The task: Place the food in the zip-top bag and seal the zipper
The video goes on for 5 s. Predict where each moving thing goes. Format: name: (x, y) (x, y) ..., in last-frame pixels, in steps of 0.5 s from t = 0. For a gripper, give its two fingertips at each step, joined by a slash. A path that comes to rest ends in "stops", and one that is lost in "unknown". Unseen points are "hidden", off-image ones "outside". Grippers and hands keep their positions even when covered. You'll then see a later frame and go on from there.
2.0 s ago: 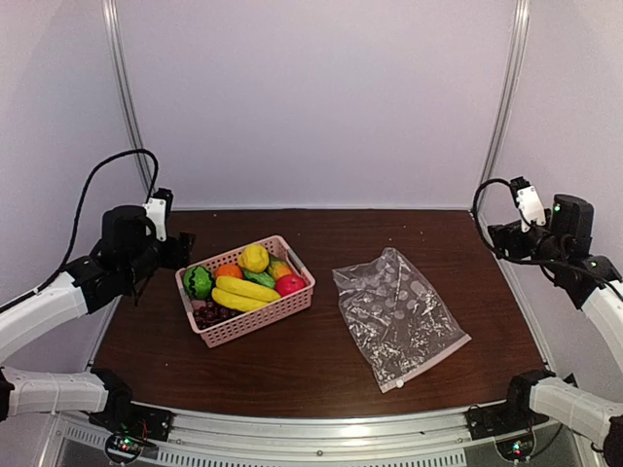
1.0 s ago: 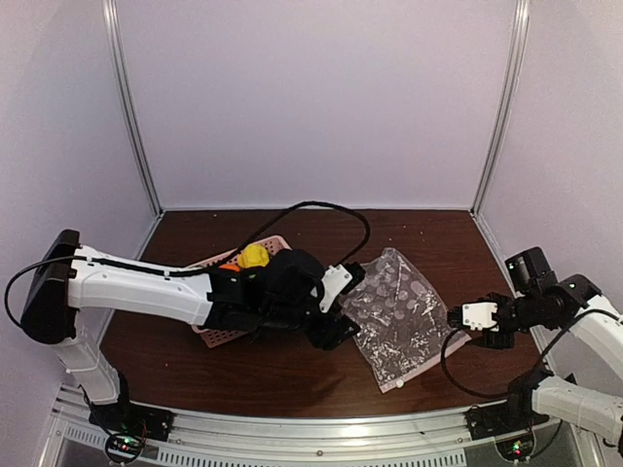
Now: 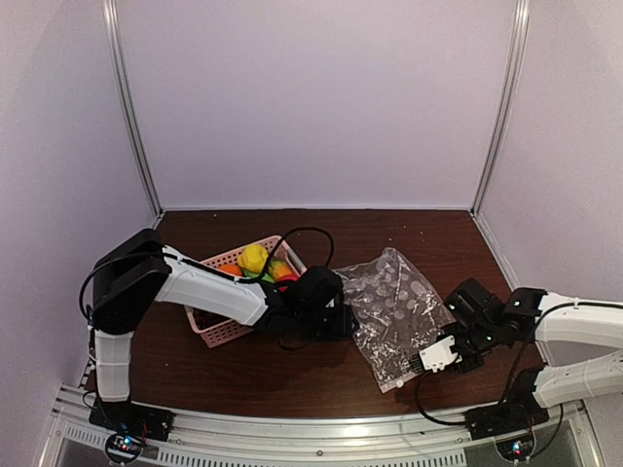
clear zip-top bag: (397, 317) (397, 317) (397, 297) (395, 252) (380, 231) (372, 233) (389, 237) (377, 241) (376, 241) (375, 241) (393, 236)
robot's left gripper: (341, 328)/(358, 326) (343, 324)/(358, 322) (350, 311)/(369, 310) (340, 233)/(368, 235) (375, 272)/(403, 275) (392, 239)/(409, 234) (391, 253)/(391, 253) (404, 248)/(404, 248) (405, 248)/(405, 248) (407, 249)/(407, 249) (410, 251)/(410, 251)
robot's right gripper: (441, 366)/(436, 352) (438, 362)/(434, 351) (433, 348)/(433, 348) (430, 266)/(430, 265) (416, 236)/(416, 236) (413, 236)/(414, 235) (436, 225)/(436, 225) (432, 232)/(438, 228) (427, 232)/(440, 224) (417, 238)/(426, 231) (417, 238)/(418, 237)

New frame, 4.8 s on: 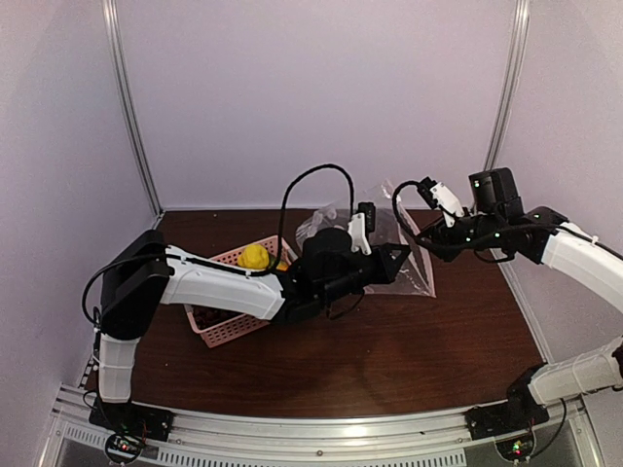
clear zip-top bag: (374, 242) (424, 227) (457, 226) (449, 235) (443, 241) (443, 241) (444, 242) (445, 242) (444, 242) (434, 240) (429, 239)
yellow lemon: (253, 259) hidden (253, 259) (252, 258) (250, 258) (250, 257) (250, 256) (248, 258) (249, 254) (340, 246) (403, 236)
robot's left gripper: (408, 250)/(408, 250) (395, 247)/(395, 247) (314, 235)/(343, 235) (254, 257)/(285, 260) (239, 244)/(271, 249) (241, 245)/(262, 249) (241, 235)/(259, 239) (239, 250)/(264, 257) (238, 243)/(259, 250) (312, 206)/(331, 203) (402, 237)/(411, 229)
robot's right gripper: (416, 239)/(423, 233) (453, 212)/(453, 212) (472, 222)/(472, 222) (454, 240)/(455, 240) (452, 244)/(452, 244) (452, 245)/(452, 244) (453, 246)/(453, 246) (453, 246)/(453, 246) (453, 246)/(454, 246) (450, 241)/(450, 241) (428, 242)/(428, 242)

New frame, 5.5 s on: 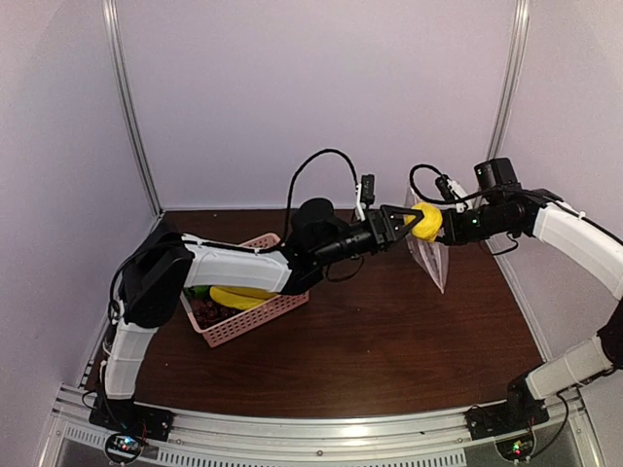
clear zip-top bag: (429, 239) (425, 235) (436, 239) (422, 230) (412, 229) (415, 222) (436, 223) (446, 237) (450, 239) stops
yellow lemon: (423, 222) (414, 233) (412, 234) (414, 225) (418, 226) (427, 229) (375, 297) (295, 371) hidden hidden (313, 377)
robot's left gripper: (414, 224)/(421, 216) (405, 236)/(414, 227) (402, 237)/(415, 228) (405, 235)/(422, 225) (399, 214)/(424, 205) (395, 167)/(420, 167) (382, 252)/(403, 256) (374, 302)/(407, 325) (259, 365)/(298, 392) (230, 394)/(268, 418) (276, 380)/(303, 401)
robot's right gripper: (428, 236)/(428, 236) (429, 233)/(429, 233) (425, 232)/(425, 232) (431, 220)/(431, 220) (434, 216)/(435, 216) (444, 207)/(444, 207) (441, 213)/(441, 213) (447, 233)/(447, 233) (451, 238)/(452, 238) (454, 237)/(454, 237) (457, 241)/(457, 241)

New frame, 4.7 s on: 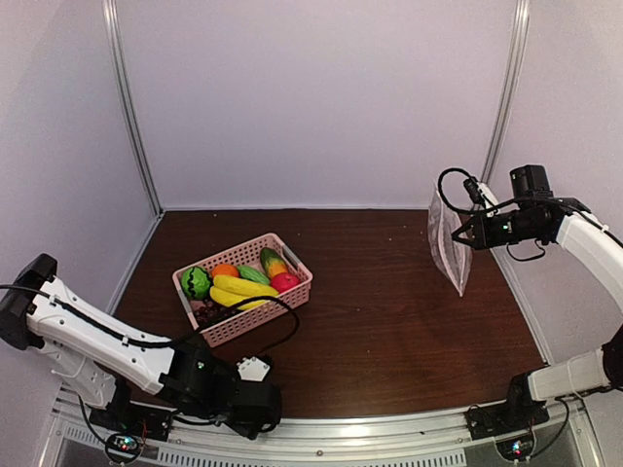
clear zip-top bag: (450, 238) (447, 243) (442, 246) (435, 240) (432, 237) (435, 235) (435, 239) (446, 238) (429, 237) (438, 222) (444, 228)
yellow lemon: hidden (340, 347) (421, 253) (441, 236) (437, 235) (439, 235) (435, 246) (442, 253) (422, 276) (428, 262) (438, 264)
robot's left gripper: (234, 400)/(264, 418) (340, 320)/(368, 338) (424, 237)/(446, 240) (434, 243)/(450, 239) (428, 241)/(445, 235) (436, 237)/(453, 232) (421, 252)/(439, 247) (425, 238)/(450, 231) (412, 202)/(442, 198) (277, 256)/(316, 266) (204, 296)/(240, 289)
robot's right gripper: (455, 237)/(455, 237) (456, 244)/(456, 244) (450, 241)/(450, 241) (444, 237)/(444, 237) (446, 230)/(446, 230) (452, 226)/(452, 226) (445, 229)/(445, 229) (437, 231)/(437, 231) (448, 217)/(448, 217) (463, 198)/(463, 198) (461, 215)/(461, 215)

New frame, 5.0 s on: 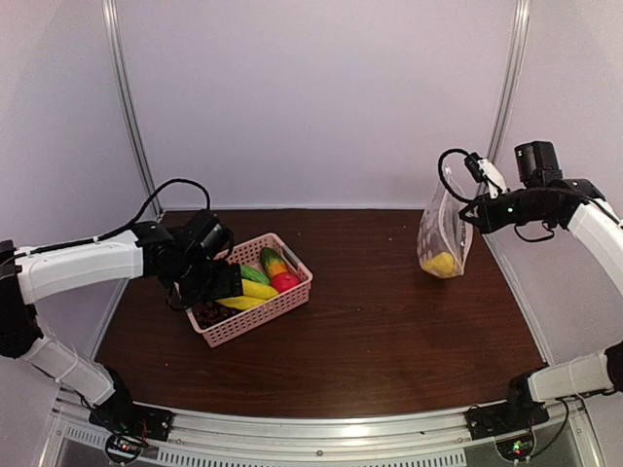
clear zip-top bag: (445, 229) (444, 235) (443, 235) (442, 236) (443, 238) (435, 235) (427, 233) (423, 233) (418, 228) (410, 220) (410, 221)
yellow lemon: (439, 265) (437, 266) (437, 266) (436, 266) (436, 267) (431, 271) (428, 271) (426, 271) (421, 269) (409, 266) (406, 271)
yellow banana bunch: (241, 292) (251, 282) (260, 272) (262, 278) (259, 256) (313, 213) (386, 203) (388, 207) (395, 209) (403, 218) (403, 256)
pink plastic basket: (243, 290) (251, 282) stops
robot's left gripper: (205, 296)/(241, 289) (221, 288)/(250, 272) (233, 265)/(263, 247) (232, 285)/(257, 261) (229, 269)/(250, 248) (288, 201)/(311, 190) (351, 196)/(374, 185) (351, 199)/(376, 186) (374, 200)/(404, 196) (381, 198)/(421, 212) (281, 159)/(317, 157)
robot's right gripper: (461, 216)/(461, 216) (461, 226)/(461, 225) (459, 226)/(459, 226) (458, 227)/(458, 227) (459, 230)/(459, 230) (443, 229)/(443, 229) (430, 219)/(431, 219) (428, 215)/(428, 215) (419, 205)/(419, 205) (422, 191)/(422, 191) (429, 194)/(429, 194)

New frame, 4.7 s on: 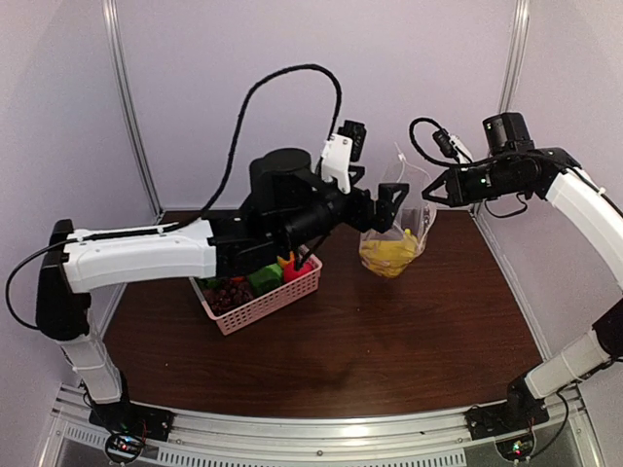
clear zip-top bag: (398, 220) (416, 222) (424, 224) (425, 226) (422, 228) (418, 230) (416, 230) (420, 235) (416, 239) (409, 234) (420, 236)
yellow lemon: (388, 266) (415, 273) (422, 272) (422, 273) (421, 274) (419, 274) (416, 275) (427, 282) (423, 285) (410, 282) (426, 286)
yellow banana bunch: (389, 252) (410, 258) (414, 258) (415, 259) (413, 260) (412, 261) (408, 261) (413, 265) (408, 270) (398, 270) (413, 275)
small green toy watermelon: (207, 273) (207, 273) (207, 273) (207, 273) (248, 224) (335, 196) (404, 196) (412, 210) (409, 221) (412, 229) (412, 244)
robot's left gripper: (364, 171)/(407, 188) (249, 219)/(284, 217) (188, 263)/(225, 266) (195, 272)/(224, 276) (207, 243)/(230, 245) (316, 200)/(335, 197) (398, 208)/(414, 205) (392, 226)/(411, 222) (393, 215)/(423, 213) (350, 180)/(383, 184) (229, 260)/(263, 267)
robot's right gripper: (425, 195)/(425, 195) (438, 184)/(438, 184) (443, 195)/(443, 195) (445, 200)/(445, 200) (443, 202)/(443, 202) (433, 206)/(434, 206) (429, 204)/(429, 204) (426, 199)/(427, 199) (424, 199)/(425, 199) (434, 194)/(435, 194) (437, 197)/(437, 197)

